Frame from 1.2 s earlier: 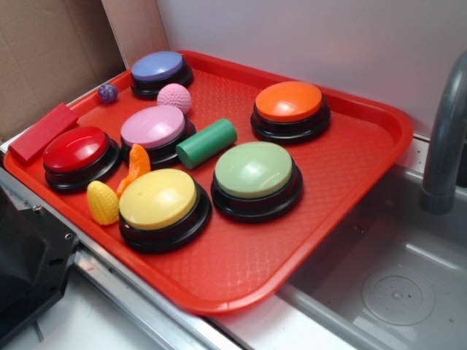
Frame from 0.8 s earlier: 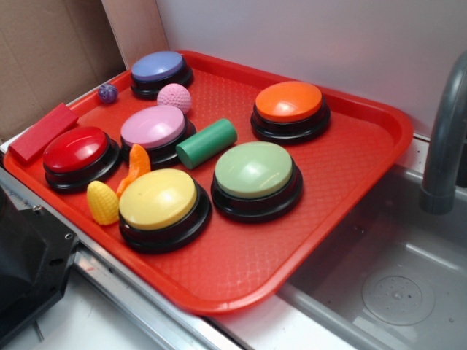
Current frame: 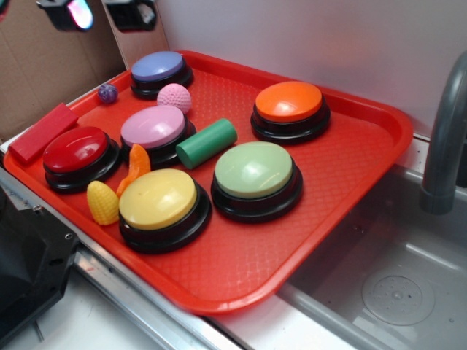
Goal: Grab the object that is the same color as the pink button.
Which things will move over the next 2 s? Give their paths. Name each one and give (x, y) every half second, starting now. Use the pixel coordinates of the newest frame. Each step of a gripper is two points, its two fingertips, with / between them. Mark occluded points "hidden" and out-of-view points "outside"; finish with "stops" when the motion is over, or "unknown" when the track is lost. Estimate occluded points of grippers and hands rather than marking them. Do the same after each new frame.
pink golf ball: (174, 101) (175, 101) (175, 90) (166, 64) (158, 38)
robot's right gripper: (95, 35)/(145, 35) (141, 87)/(189, 87) (160, 104)/(201, 104) (161, 102)/(189, 103) (157, 41)/(181, 43)

